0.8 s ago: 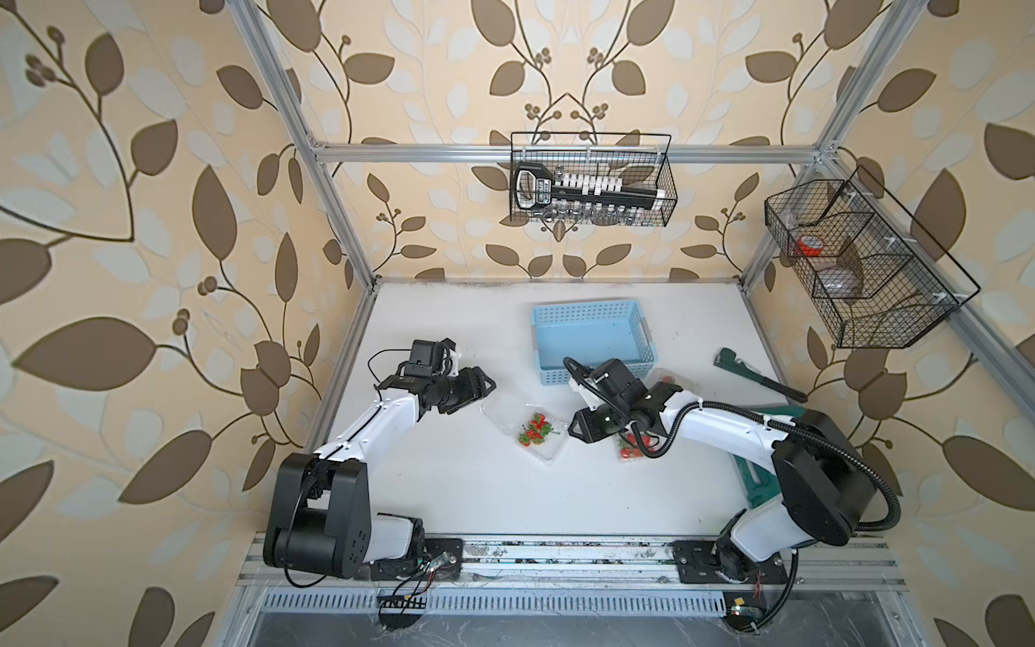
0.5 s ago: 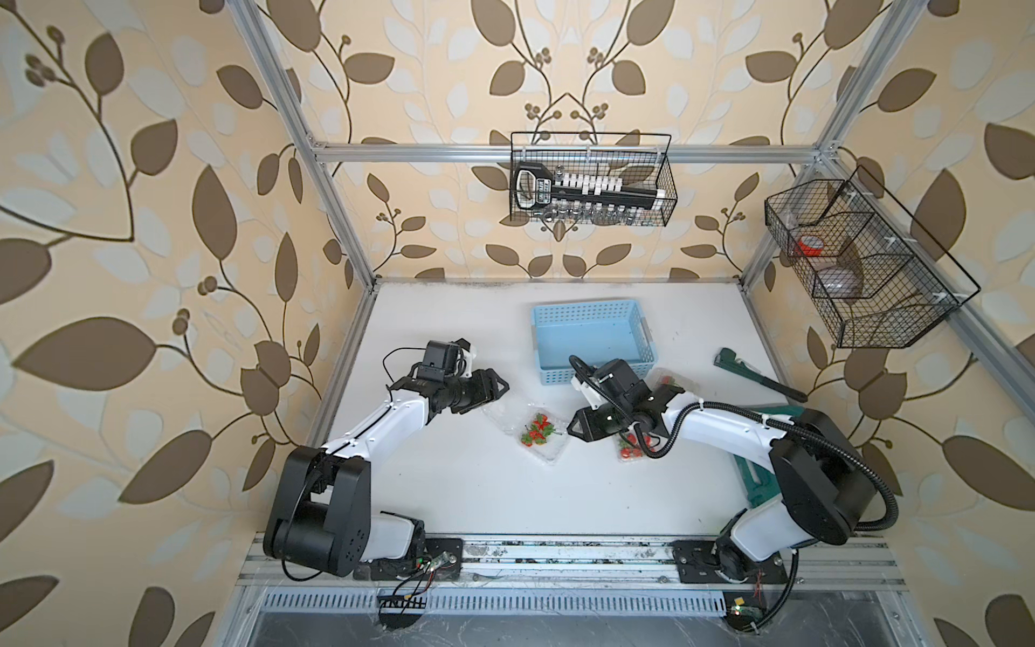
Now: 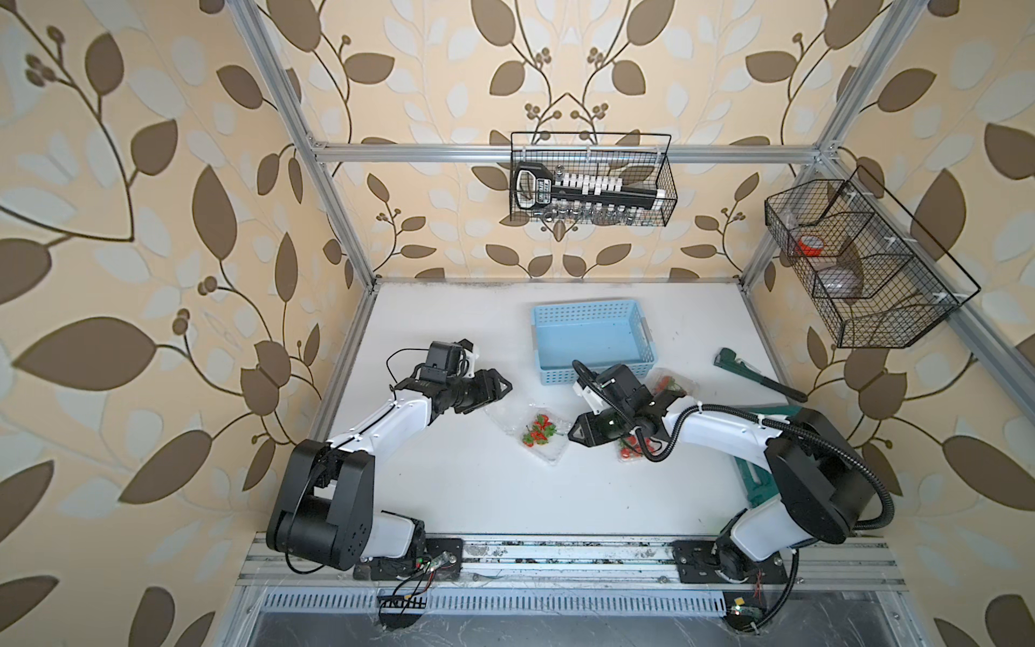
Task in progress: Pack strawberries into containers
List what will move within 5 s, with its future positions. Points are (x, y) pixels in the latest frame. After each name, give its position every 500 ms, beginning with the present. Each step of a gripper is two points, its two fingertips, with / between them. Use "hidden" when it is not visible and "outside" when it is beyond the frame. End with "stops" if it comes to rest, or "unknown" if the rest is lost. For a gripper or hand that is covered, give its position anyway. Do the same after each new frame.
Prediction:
clear clamshell container of strawberries: (530, 427) (530, 429) (534, 433) (540, 440) (558, 448) stops
robot's left gripper: (489, 396)/(510, 387) (496, 393)/(516, 384) (515, 399)/(536, 394) (539, 411)/(561, 409) (546, 422)/(568, 421) (549, 423)/(572, 423) (549, 424)/(572, 423) (548, 425)/(571, 425) (547, 428)/(569, 427) (540, 421)/(567, 422) (421, 367)/(462, 358)
robot's right gripper: (569, 438)/(580, 435) (566, 441)/(576, 439) (560, 442)/(570, 440) (557, 438)/(566, 436) (585, 423)/(594, 423) (581, 424)/(590, 424) (575, 433)/(582, 433) (574, 431)/(579, 431) (574, 431)/(577, 431) (576, 430)/(588, 430) (681, 344)/(723, 357)

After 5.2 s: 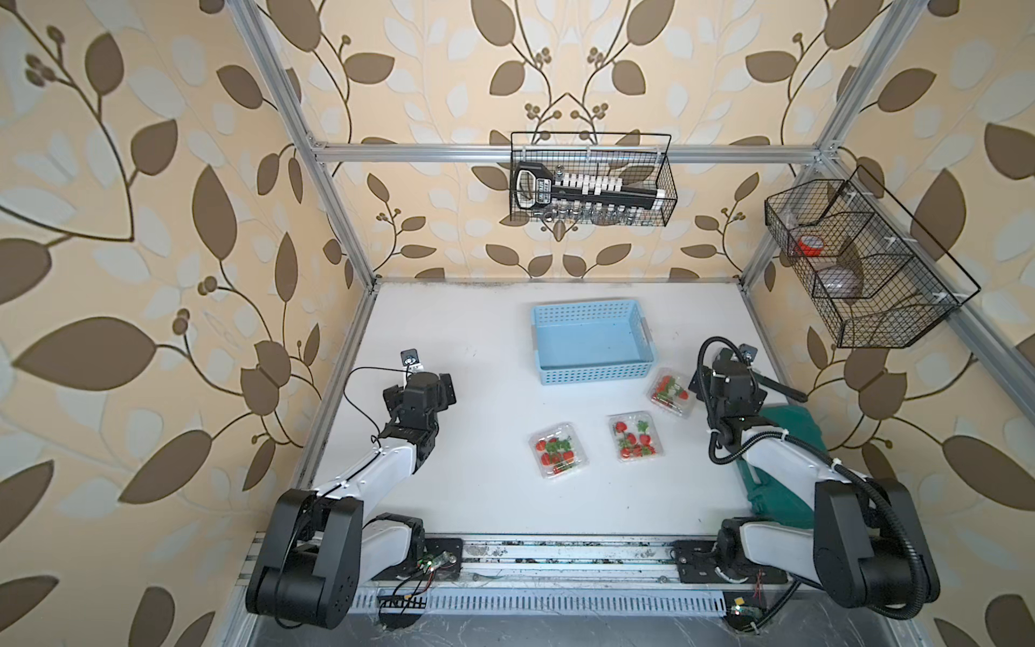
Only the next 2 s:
robot's left gripper: (397, 388)/(438, 377) (415, 382)/(453, 377) stops
robot's right gripper: (705, 370)/(746, 387) (686, 367)/(726, 376) (680, 369)/(720, 375) stops

